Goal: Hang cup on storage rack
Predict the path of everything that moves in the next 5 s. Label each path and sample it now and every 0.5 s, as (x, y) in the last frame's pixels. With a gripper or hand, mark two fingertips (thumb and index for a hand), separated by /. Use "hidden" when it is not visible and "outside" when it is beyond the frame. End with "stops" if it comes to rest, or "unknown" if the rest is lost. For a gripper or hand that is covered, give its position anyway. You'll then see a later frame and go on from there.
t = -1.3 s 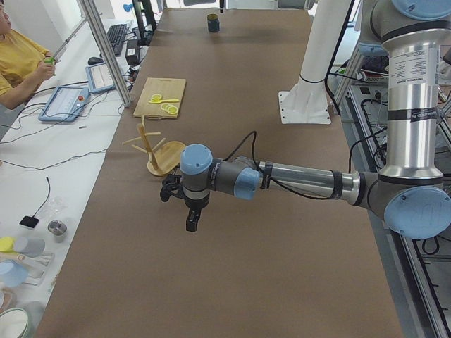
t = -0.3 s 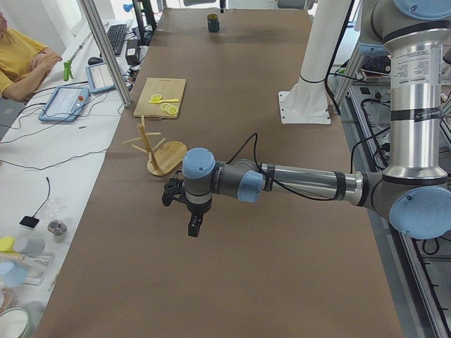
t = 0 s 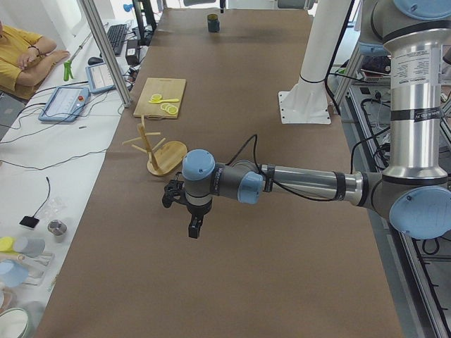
dark blue mug with yellow interior: (213, 23) (213, 23) (213, 23) (213, 23) (213, 23) (213, 23) (211, 25) (206, 32) (212, 52) (221, 74) (226, 92)
hand on the left: (21, 57)/(20, 68) (23, 62)/(23, 73) (25, 67)/(26, 78) (27, 72)/(29, 83) stops
robot's right gripper: (222, 13)/(223, 7) (220, 14)/(221, 9) (212, 15)/(212, 10) (210, 16)/(211, 10) (212, 17)/(213, 12) (213, 17)/(213, 15) (208, 16)/(208, 16) (206, 24)/(206, 24) (212, 49)/(212, 49) (222, 71)/(222, 71) (227, 87)/(227, 86)

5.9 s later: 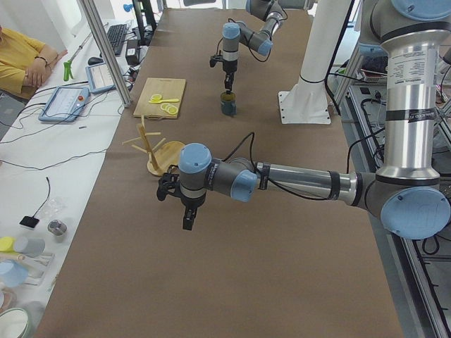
robot's left gripper: (189, 225)/(195, 203) (195, 194)/(199, 174) (208, 156)/(212, 138) (214, 134)/(220, 118) (215, 126)/(224, 112) (212, 122)/(223, 113) (220, 116)/(232, 108) (225, 116)/(238, 109) (227, 115)/(240, 109) (229, 115)/(240, 109) (232, 115)/(239, 111)
robot's right gripper: (228, 94)/(229, 91) (217, 72)/(221, 67) (210, 55)/(214, 50) (206, 47)/(208, 41) (200, 41)/(203, 35) stops

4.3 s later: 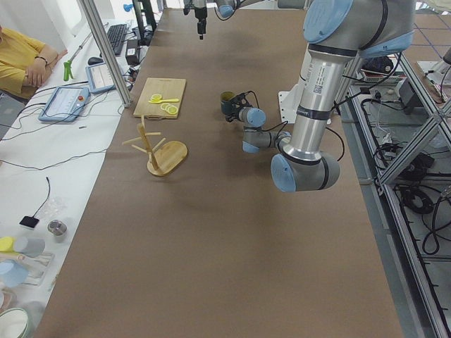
dark blue mug with yellow interior: (228, 104) (228, 104) (229, 104) (213, 98) (187, 97) (176, 100) (166, 103) (157, 102) (152, 104) (148, 108) (148, 114)
robot's left gripper: (228, 115)/(241, 109) (229, 115)/(240, 109) (236, 114)/(239, 113) (224, 108)/(226, 106) (197, 102)/(199, 99) (186, 100)/(186, 96) (176, 94)/(174, 91) (167, 91)/(166, 88) (161, 93)/(159, 90) (157, 97)/(155, 94) (158, 107)/(156, 104)

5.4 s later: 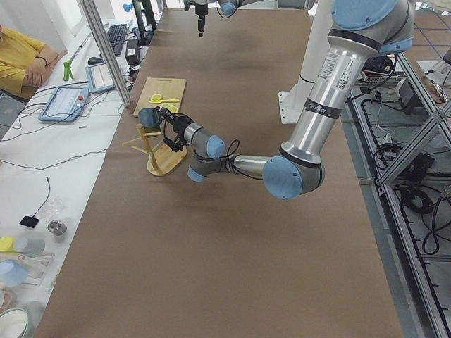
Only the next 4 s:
robot's left gripper: (159, 110)/(157, 108) (164, 115)/(156, 105) (173, 124)/(165, 111) (174, 142)/(172, 124) (158, 173)/(164, 151) (151, 223)/(160, 203) (148, 251)/(159, 229) (168, 231)/(175, 209) (191, 232)/(195, 209)
robot's right gripper: (201, 38)/(202, 33) (201, 38)/(202, 33) (201, 38)/(202, 33) (199, 35)/(201, 30) (195, 30)/(197, 24) (192, 24)/(194, 18) (193, 16)/(194, 9) (203, 13)/(202, 6) (208, 13)/(208, 7)

